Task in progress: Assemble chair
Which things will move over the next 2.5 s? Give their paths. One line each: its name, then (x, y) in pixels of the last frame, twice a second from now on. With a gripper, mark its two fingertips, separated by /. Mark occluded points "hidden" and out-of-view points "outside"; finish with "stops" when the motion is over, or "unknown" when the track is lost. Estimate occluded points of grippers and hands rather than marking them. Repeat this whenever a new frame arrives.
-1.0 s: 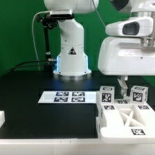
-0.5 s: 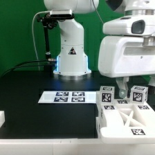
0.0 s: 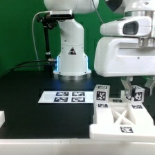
white cube chair nut: (136, 94) (138, 94) (134, 94) (131, 94) stops
white chair assembly: (121, 116) (124, 115) (114, 114) (115, 116) stops
gripper: (133, 96)/(144, 95) (132, 95)/(145, 96) (127, 95)/(141, 97) (118, 94)/(147, 99) (118, 89)/(149, 93) (117, 76)/(149, 78)

